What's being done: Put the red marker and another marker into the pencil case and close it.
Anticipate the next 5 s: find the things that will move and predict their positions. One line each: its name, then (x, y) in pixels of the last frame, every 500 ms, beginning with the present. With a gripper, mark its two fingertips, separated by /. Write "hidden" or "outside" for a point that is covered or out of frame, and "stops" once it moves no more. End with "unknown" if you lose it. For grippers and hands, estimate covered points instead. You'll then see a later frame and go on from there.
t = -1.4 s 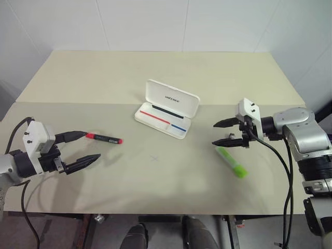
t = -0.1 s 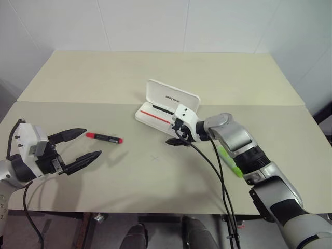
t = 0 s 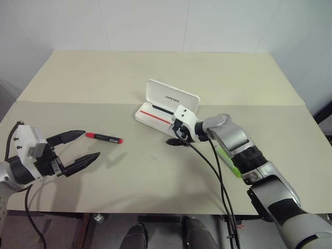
white pencil case: (167, 109) (166, 109) (164, 108) (165, 128) (169, 143) (171, 145) stops
left gripper: (86, 132)/(100, 153) (89, 130)/(103, 152) (92, 127)/(106, 150) (96, 128)/(109, 150) (99, 129)/(111, 151) (100, 128)/(113, 149) (99, 124)/(116, 141) (98, 119)/(118, 134) (89, 120)/(111, 125) (79, 130)/(97, 140) (86, 123)/(96, 138)
right gripper: (172, 127)/(165, 142) (174, 130)/(169, 141) (176, 133)/(173, 140) (181, 150)/(179, 155) (187, 163)/(185, 167) (190, 161)/(190, 168) (193, 151)/(193, 164) (196, 141)/(196, 160) (201, 134)/(201, 156) (199, 130)/(198, 151) (197, 129)/(196, 150)

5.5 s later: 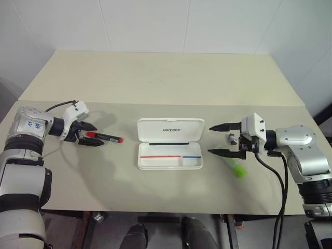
red and black marker: (105, 137) (107, 134) (105, 109) (155, 90) (182, 118) (182, 140) (174, 148) stops
left gripper: (97, 129)/(105, 143) (100, 133)/(103, 138) (100, 110)/(102, 114) (146, 92)/(147, 98) (173, 120)/(174, 125) (173, 139)/(174, 144) (167, 146)/(168, 151) (165, 142)/(168, 159) (172, 138)/(174, 159) (179, 139)/(178, 164) (155, 136)/(153, 163)
right gripper: (209, 129)/(208, 150) (209, 129)/(207, 150) (214, 132)/(212, 152) (220, 132)/(217, 152) (224, 134)/(220, 154) (226, 135)/(222, 157) (228, 135)/(225, 157) (229, 134)/(225, 156) (228, 142)/(223, 162) (230, 147)/(222, 163) (229, 152)/(222, 163)

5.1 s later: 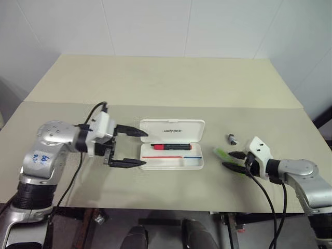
green highlighter: (231, 161) (230, 155) (203, 140) (169, 152) (162, 159) (159, 161) (160, 163) stops
left gripper: (148, 135)/(147, 163) (130, 140)/(129, 168) (123, 142)/(123, 170) (112, 144)/(115, 172) (110, 144)/(113, 173) (109, 145)/(113, 173) (108, 144)/(112, 172) (109, 143)/(113, 172) (111, 141)/(116, 169) (112, 141)/(116, 169) (114, 140)/(118, 168)
right gripper: (228, 154)/(222, 163) (225, 149)/(220, 157) (199, 134)/(195, 144) (167, 146)/(165, 158) (159, 153)/(158, 164) (155, 156)/(154, 166) (155, 155)/(155, 171) (169, 147)/(170, 168) (204, 134)/(205, 153) (222, 129)/(216, 144) (228, 128)/(220, 143)

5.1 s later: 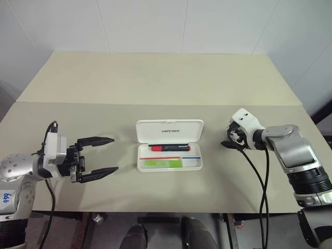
small gray eraser: (232, 139) (232, 139) (227, 137) (215, 138) (198, 153) (191, 159) (192, 162) stops
left gripper: (115, 140)/(119, 168) (115, 140)/(119, 168) (115, 141)/(119, 168) (114, 139)/(118, 167) (113, 139)/(117, 167) (112, 140)/(117, 167) (111, 136)/(116, 162) (106, 120)/(114, 140) (115, 115)/(116, 120) (129, 117)/(130, 119) (146, 126)/(146, 128)
right gripper: (228, 128)/(220, 143) (229, 131)/(221, 141) (226, 135)/(222, 139) (214, 135)/(212, 140) (198, 149)/(196, 156) (189, 154)/(189, 163) (189, 148)/(190, 169) (195, 135)/(196, 157) (201, 132)/(200, 153) (212, 126)/(210, 147) (226, 121)/(225, 141)

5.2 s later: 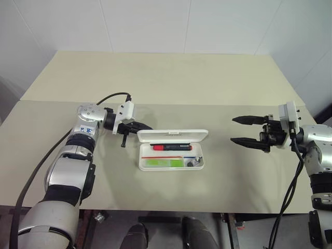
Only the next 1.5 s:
left gripper: (153, 129)/(153, 132) (156, 141)/(156, 143) (156, 145)/(155, 147) (158, 139)/(157, 141)
right gripper: (232, 119)/(230, 139) (241, 112)/(239, 132) (247, 109)/(246, 130) (244, 111)/(243, 133)

